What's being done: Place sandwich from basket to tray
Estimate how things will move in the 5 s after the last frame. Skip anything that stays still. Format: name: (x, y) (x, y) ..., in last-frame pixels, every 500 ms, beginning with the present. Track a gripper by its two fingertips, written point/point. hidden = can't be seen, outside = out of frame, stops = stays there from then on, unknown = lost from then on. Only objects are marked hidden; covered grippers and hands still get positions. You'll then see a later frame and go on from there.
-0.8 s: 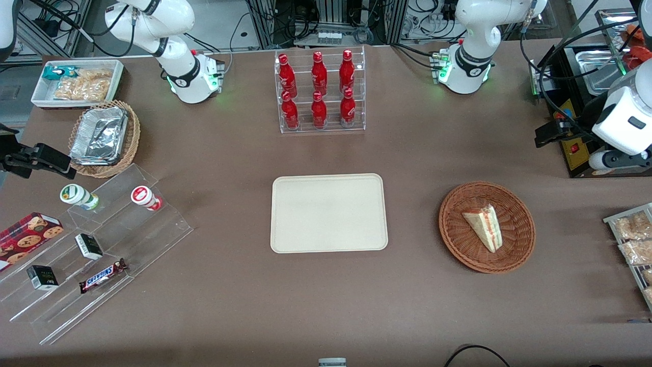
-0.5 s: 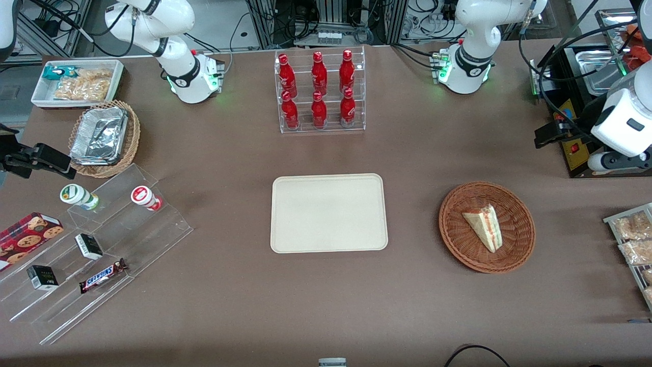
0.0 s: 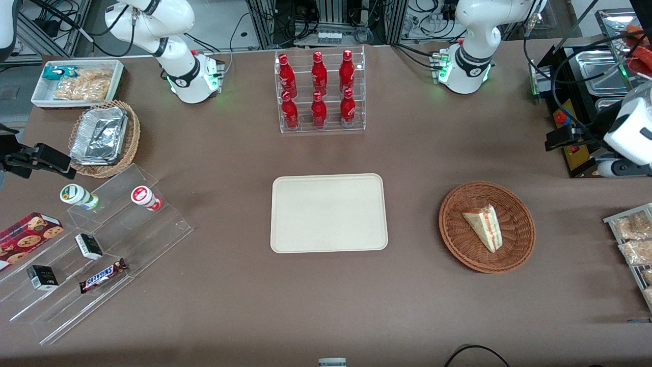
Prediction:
wedge sandwich: (484, 226) (484, 226) (484, 226) (484, 226) (484, 226) (484, 226) (484, 226) (484, 226) (467, 227) (430, 230) (382, 224)
gripper: (547, 147)/(589, 145) (522, 194)/(556, 186) (499, 230)/(525, 214) (474, 235)/(497, 218) (472, 230)/(494, 215) (477, 234)/(499, 218) (479, 230)/(501, 214) (478, 228)/(494, 215) (480, 224)/(486, 220) (454, 233)/(458, 231) (373, 209)/(378, 209)

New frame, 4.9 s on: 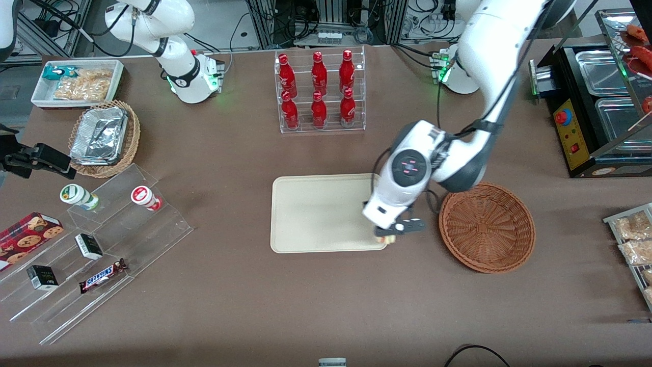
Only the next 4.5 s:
wedge sandwich: (385, 225) (358, 219) (331, 212) hidden hidden (330, 211) stops
gripper: (382, 212)/(386, 211) (344, 207)/(349, 206) (331, 204)/(336, 203) (324, 207)/(342, 204) (337, 219)/(365, 213) (425, 215)/(459, 204) (520, 182)/(558, 175) (530, 137)/(570, 131) (536, 131)/(577, 127) unknown

